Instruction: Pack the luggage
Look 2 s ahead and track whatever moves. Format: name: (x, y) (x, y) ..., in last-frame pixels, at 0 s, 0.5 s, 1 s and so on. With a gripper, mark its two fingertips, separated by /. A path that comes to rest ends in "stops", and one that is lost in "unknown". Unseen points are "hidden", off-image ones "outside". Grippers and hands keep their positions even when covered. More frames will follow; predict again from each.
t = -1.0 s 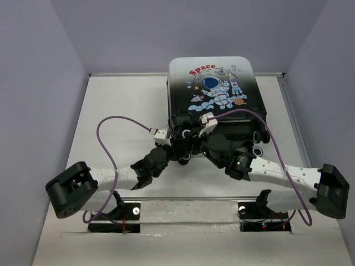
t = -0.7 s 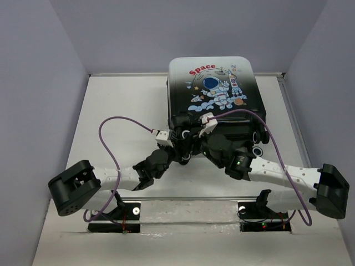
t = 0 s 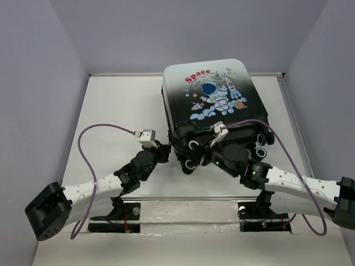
space-print child's suitcase: (215, 110) (215, 110) (205, 109) (198, 114) (194, 116)
robot's left gripper: (169, 144)/(169, 144) (164, 133)/(164, 133) (118, 107)/(132, 99) (113, 117)/(130, 113) (113, 123)/(129, 123)
robot's right gripper: (186, 148)/(195, 143) (184, 151)/(193, 146) (160, 149)/(169, 143) (154, 153)/(171, 139) (249, 133)/(260, 126)

